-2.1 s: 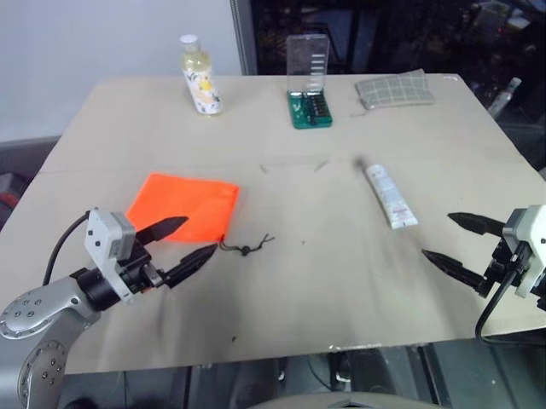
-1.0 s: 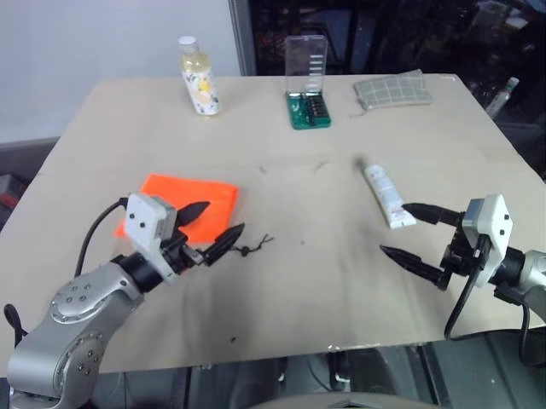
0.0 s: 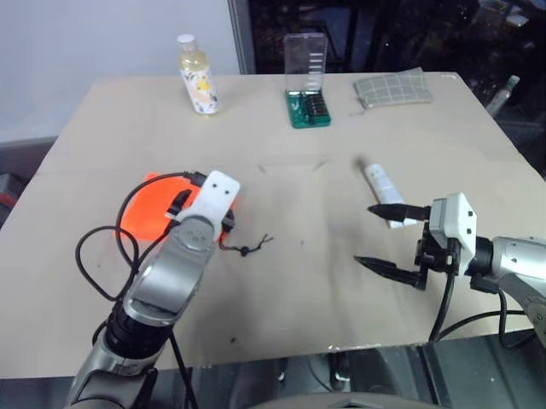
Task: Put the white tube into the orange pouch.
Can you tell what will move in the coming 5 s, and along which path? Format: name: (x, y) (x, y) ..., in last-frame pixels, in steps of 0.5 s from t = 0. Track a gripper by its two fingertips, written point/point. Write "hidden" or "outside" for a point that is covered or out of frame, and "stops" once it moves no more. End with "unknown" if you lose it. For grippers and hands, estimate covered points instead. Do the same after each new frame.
orange drawstring pouch: (181, 207) (179, 207) (177, 206) (174, 203) (175, 199) (183, 199) (203, 197) (211, 195) (213, 193) (218, 192) (223, 197)
white tube: (391, 195) (391, 195) (391, 195) (391, 195) (391, 195) (355, 197) (291, 212) (269, 224) (276, 222) (284, 211) (274, 203)
left gripper: (190, 190)/(229, 211) (196, 192)/(221, 205) (202, 194)/(212, 200) (201, 183)/(205, 186) (203, 170)/(207, 174) (220, 175)/(223, 178) (239, 191)/(242, 195) (244, 203)/(247, 207) (241, 206)/(244, 210) (248, 195)/(251, 199) (261, 200)/(263, 204)
right gripper: (367, 208)/(353, 256) (367, 206)/(353, 254) (368, 204)/(352, 250) (380, 194)/(358, 227) (394, 191)/(370, 200) (358, 199)/(352, 204) (298, 215)/(292, 221) (277, 225)/(272, 230) (282, 223)/(277, 229) (284, 209)/(278, 215) (276, 199)/(271, 205)

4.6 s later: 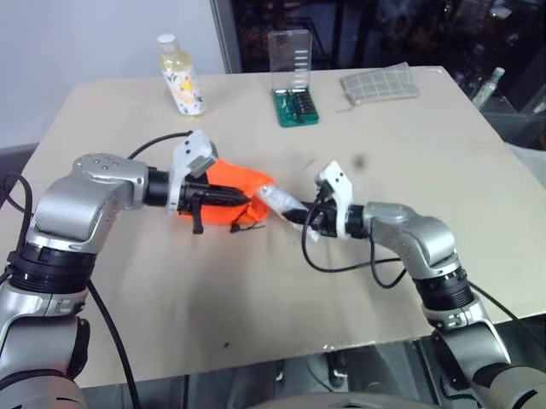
orange drawstring pouch: (220, 193) (224, 198) (221, 200) (224, 198) (229, 195) (230, 193) (231, 191) (236, 190) stops
white tube: (288, 210) (270, 202) (262, 203) hidden hidden hidden (251, 188) (256, 184) stops
left gripper: (248, 197)/(251, 200) (265, 201)/(267, 205) (269, 200)/(270, 205) (263, 200)/(265, 205) (261, 193)/(263, 197) (262, 180)/(264, 184) (263, 167)/(266, 171) (262, 160)/(264, 163) (266, 159)/(268, 163) (267, 162)/(269, 166) (268, 164)/(270, 167)
right gripper: (288, 208)/(282, 214) (273, 196)/(268, 203) (263, 197)/(259, 204) (263, 197)/(259, 206) (264, 199)/(258, 209) (264, 206)/(255, 216) (263, 213)/(252, 223) (289, 203)/(286, 207) (303, 205)/(299, 210) (313, 204)/(310, 208) (313, 200)/(306, 211)

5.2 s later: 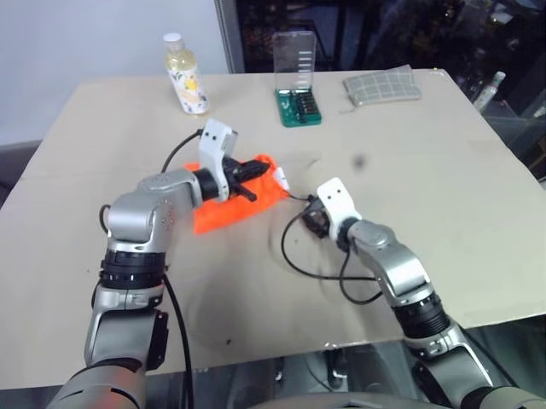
orange drawstring pouch: (236, 193) (238, 193) (237, 193) (236, 193) (248, 188) (303, 165) (316, 159) (316, 158) (316, 158) (315, 158) (306, 158)
white tube: (256, 185) (258, 185) (258, 185) (256, 185) (266, 179) (304, 156) hidden hidden hidden hidden hidden
left gripper: (269, 164)/(270, 167) (272, 163)/(274, 166) (274, 163)/(275, 166) (272, 163)/(274, 167) (281, 152)/(283, 155) (298, 134)/(301, 138) (314, 84)/(328, 100) (326, 65)/(339, 80) (337, 56)/(344, 67) (337, 61)/(340, 67) (307, 93)/(310, 98)
right gripper: (309, 199)/(300, 213) (328, 195)/(322, 202) (328, 197)/(315, 210) (323, 194)/(316, 201) (340, 162)/(336, 166) (347, 45)/(343, 51) (347, 4)/(343, 8) (346, 8)/(341, 14) (344, 19)/(339, 26) (345, 20)/(340, 29) outside

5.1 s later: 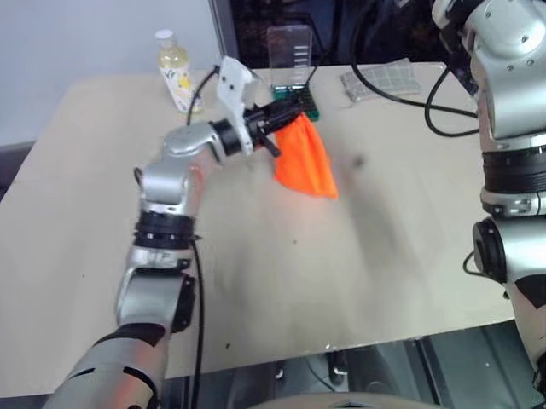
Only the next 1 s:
orange drawstring pouch: (304, 158) (290, 175) (297, 179)
left gripper: (301, 100)/(304, 105) (324, 146)/(327, 151) (310, 175)/(329, 195)
right gripper: outside (444, 65)/(438, 71) (454, 201)/(427, 213)

